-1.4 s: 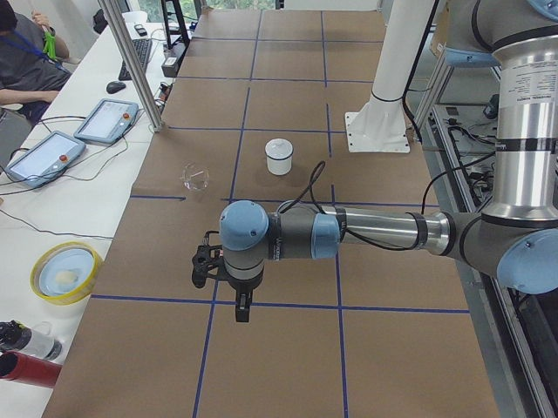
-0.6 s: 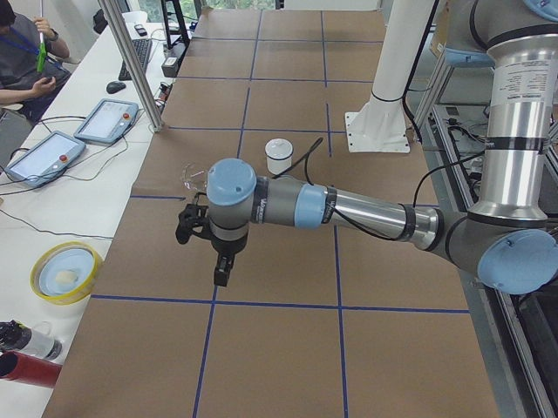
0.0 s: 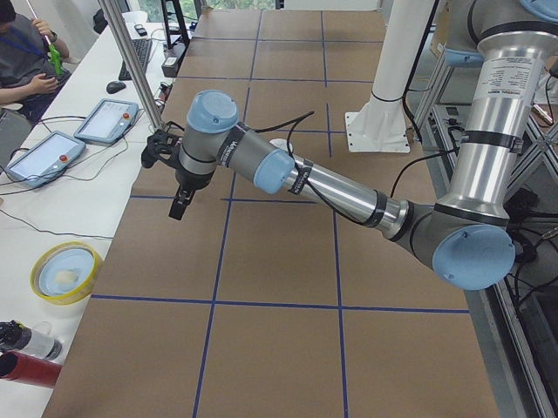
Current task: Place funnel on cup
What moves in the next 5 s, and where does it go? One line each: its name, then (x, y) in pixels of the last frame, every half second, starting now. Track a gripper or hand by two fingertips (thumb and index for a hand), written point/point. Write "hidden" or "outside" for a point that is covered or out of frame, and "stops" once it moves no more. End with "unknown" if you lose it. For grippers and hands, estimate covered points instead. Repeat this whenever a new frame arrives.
white round lid: (279, 148) (279, 148) (279, 148) (279, 148) (279, 148) (279, 148) (279, 148) (279, 148) (280, 147) (286, 143) (291, 149)
green-handled reacher stick: (47, 40) (41, 36) (35, 32) (33, 32) (35, 35) (35, 35) (27, 27) (25, 27) stops
human hand (person's right) on the left: (48, 75)/(58, 81) (32, 56)/(38, 61) (15, 37)/(19, 41) (13, 32)/(18, 36) (27, 43)/(34, 48) (31, 50)/(40, 56) (9, 46)/(15, 52) (5, 44)/(10, 50) (4, 43)/(9, 48) outside outside
human hand (person's left) on the right: (39, 27)/(33, 22) (35, 29)/(30, 23) (32, 30)/(26, 25) (30, 29)/(25, 23) (31, 25)/(26, 18) (31, 22)/(26, 16) (28, 24)/(23, 19) (30, 24)/(24, 19) stops
robot's left gripper: (178, 217)/(192, 190) (216, 175)/(223, 150) (246, 154)/(246, 133) (267, 145)/(265, 129) (277, 149)/(275, 133) (278, 150)/(275, 135) (280, 150)/(277, 136) (280, 149)/(278, 140) (280, 146)/(279, 140) (278, 130)/(278, 124) (295, 151)/(296, 144)

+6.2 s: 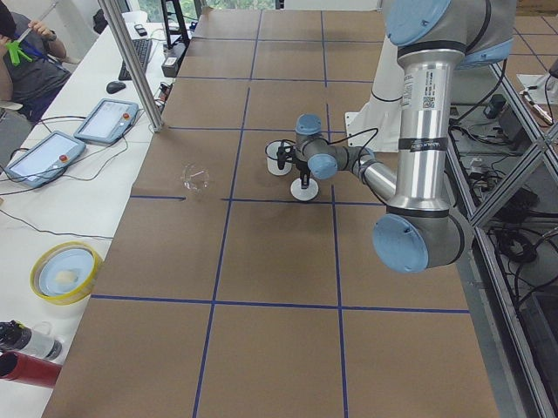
clear glass funnel: (195, 179) (195, 179) (195, 179) (195, 179) (195, 179) (195, 179) (195, 177) (191, 163) (186, 148) (209, 136) (248, 124)
green-handled reacher stick: (24, 37) (23, 33) (22, 30) (21, 26) (20, 24) stops
human hand (person's left) on the right: (34, 28)/(29, 24) (33, 25)/(28, 21) (33, 23)/(28, 18) (32, 20)/(27, 16) (35, 18)/(30, 13) (37, 16)/(32, 10) (39, 14)/(35, 8) (37, 14)/(32, 8) (34, 15)/(29, 9) stops
robot's left gripper: (304, 189)/(305, 182) (305, 189)/(305, 179) (284, 181)/(282, 162) (250, 162)/(240, 141) (217, 164)/(204, 144) (201, 176)/(188, 158) (197, 177)/(185, 161) (184, 168)/(183, 166) (178, 142)/(177, 141) (191, 110)/(190, 109) (227, 90)/(227, 89)

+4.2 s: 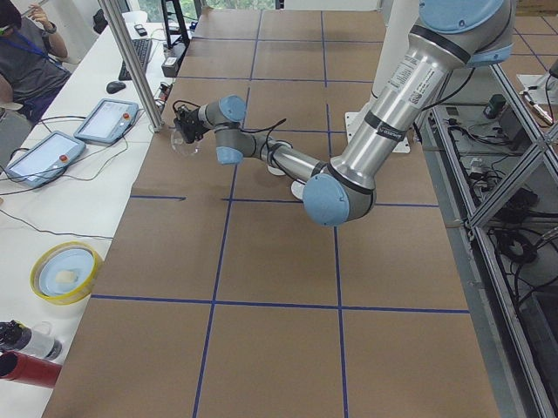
clear glass funnel: (185, 143) (224, 131) (264, 120) (282, 120) (279, 132) (275, 144) (277, 146) stops
robot's left gripper: (180, 129)/(179, 128) (203, 97)/(202, 97) (251, 94)/(251, 93) (280, 114)/(279, 114) (275, 127)/(274, 126) (269, 138)/(268, 137) (271, 139)/(270, 139) (274, 140)/(274, 139) (274, 141)/(274, 141) (276, 142)/(272, 136) (264, 132)/(259, 115)

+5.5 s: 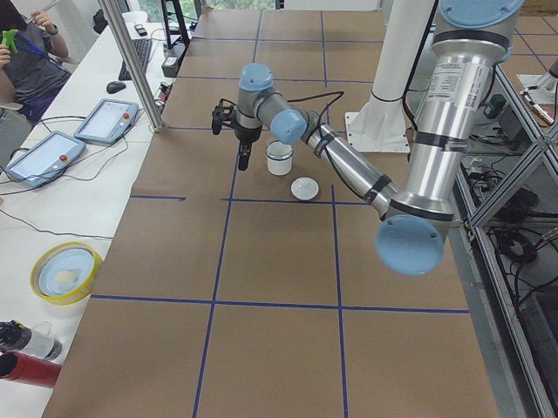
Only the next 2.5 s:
robot's left gripper: (242, 172)/(245, 150) (238, 267)/(247, 240) (262, 317)/(267, 284) (268, 310)/(271, 277) (265, 310)/(269, 276) (264, 307)/(268, 274)

